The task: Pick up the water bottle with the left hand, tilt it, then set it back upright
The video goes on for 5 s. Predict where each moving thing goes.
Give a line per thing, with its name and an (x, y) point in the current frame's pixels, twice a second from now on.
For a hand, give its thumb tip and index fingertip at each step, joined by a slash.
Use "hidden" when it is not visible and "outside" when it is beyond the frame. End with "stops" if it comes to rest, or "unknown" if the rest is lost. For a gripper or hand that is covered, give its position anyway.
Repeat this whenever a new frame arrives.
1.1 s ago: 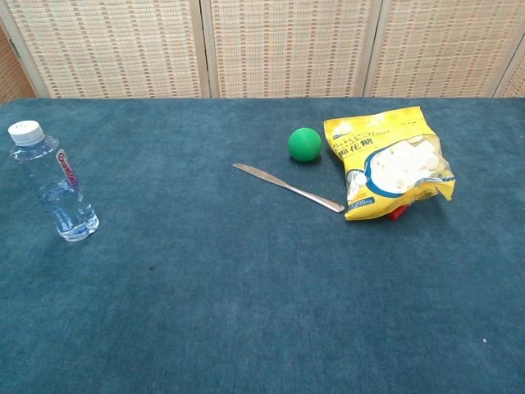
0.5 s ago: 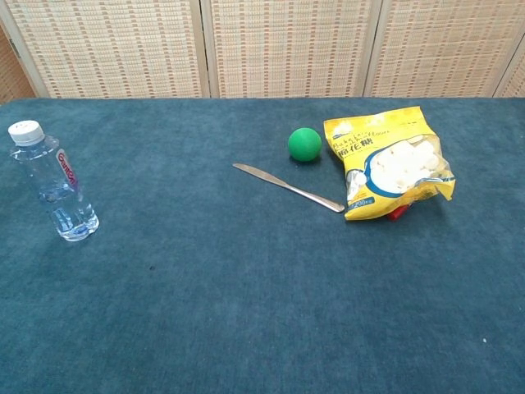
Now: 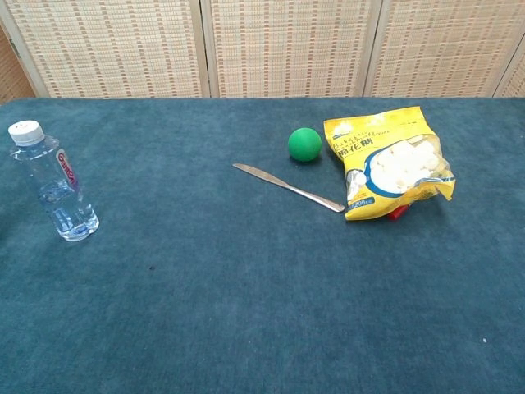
clear water bottle with white cap: (56, 184) (56, 183) (63, 177) (64, 179) (59, 172) (36, 137) (33, 115) (41, 100) (44, 128) (25, 78) (41, 85)
left robot hand: outside (25, 207)/(21, 148) (55, 190)/(59, 145) (60, 193)/(65, 158) (58, 181)/(65, 156) (39, 152)/(43, 122) (32, 127)/(41, 96) (28, 100)/(45, 83) (44, 143)/(43, 103) (18, 83)/(25, 54) (38, 90)/(46, 67)

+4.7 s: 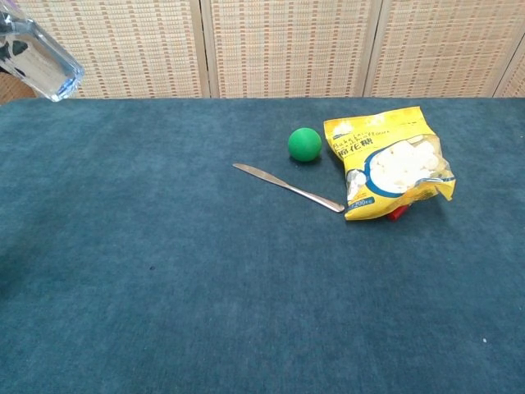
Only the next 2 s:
clear water bottle with white cap: (12, 39) (60, 116) (45, 105) (65, 141) (82, 176)
left robot hand: (0, 34)/(15, 20) (63, 127)/(66, 98) (47, 118)/(54, 89) (67, 156)/(66, 120) (81, 188)/(81, 134)

